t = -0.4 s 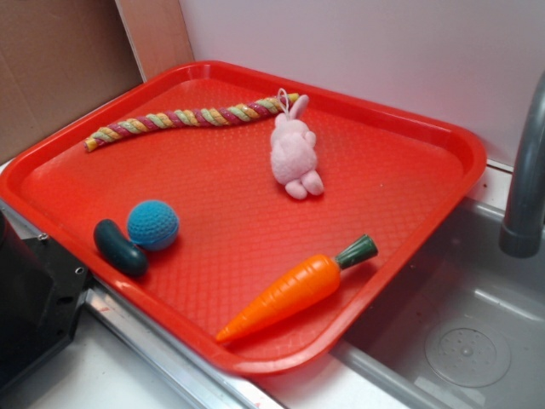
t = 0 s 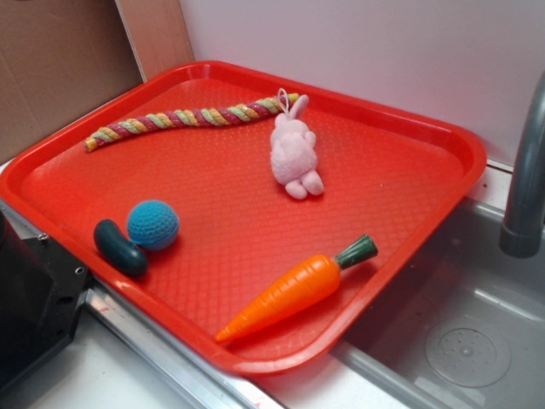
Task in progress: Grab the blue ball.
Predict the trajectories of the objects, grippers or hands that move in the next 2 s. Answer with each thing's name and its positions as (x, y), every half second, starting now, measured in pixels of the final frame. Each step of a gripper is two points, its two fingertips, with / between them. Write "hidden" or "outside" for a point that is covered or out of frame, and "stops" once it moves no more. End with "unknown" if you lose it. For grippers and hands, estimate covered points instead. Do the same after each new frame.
robot's right gripper: outside (25, 39)/(75, 52) (78, 122)/(133, 136) (127, 185)/(179, 202) (154, 219)/(202, 239)

